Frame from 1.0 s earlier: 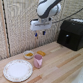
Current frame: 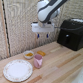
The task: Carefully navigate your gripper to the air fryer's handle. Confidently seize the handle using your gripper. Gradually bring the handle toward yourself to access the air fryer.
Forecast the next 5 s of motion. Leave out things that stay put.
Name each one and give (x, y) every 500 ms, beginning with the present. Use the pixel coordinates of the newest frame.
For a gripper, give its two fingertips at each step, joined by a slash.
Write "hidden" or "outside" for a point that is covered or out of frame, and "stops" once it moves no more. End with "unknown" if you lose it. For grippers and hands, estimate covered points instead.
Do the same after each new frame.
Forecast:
gripper: (47, 37)/(40, 37) (49, 37)/(42, 36) (50, 37)/(44, 35) (52, 35)/(46, 32) (56, 32)/(50, 30) (59, 33)/(53, 31) (63, 34)/(58, 32) (66, 36)/(61, 34) (68, 39)/(63, 36) (69, 39)/(64, 36) (69, 40)/(65, 38)

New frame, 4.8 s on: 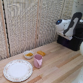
black air fryer basket with handle: (70, 39) (70, 39) (70, 39) (69, 39) (68, 40) (68, 40) (67, 40) (66, 40) (64, 41) (63, 43) (62, 44)
gripper: (69, 39)/(64, 37) (68, 40)/(66, 38) (69, 40)/(66, 39) (68, 41)/(65, 40) (66, 41)/(63, 41) (64, 42)/(62, 41) (63, 41)/(61, 41) (62, 41)/(60, 40) (61, 43)/(59, 43) (58, 45)/(56, 44) (57, 45)/(55, 44)

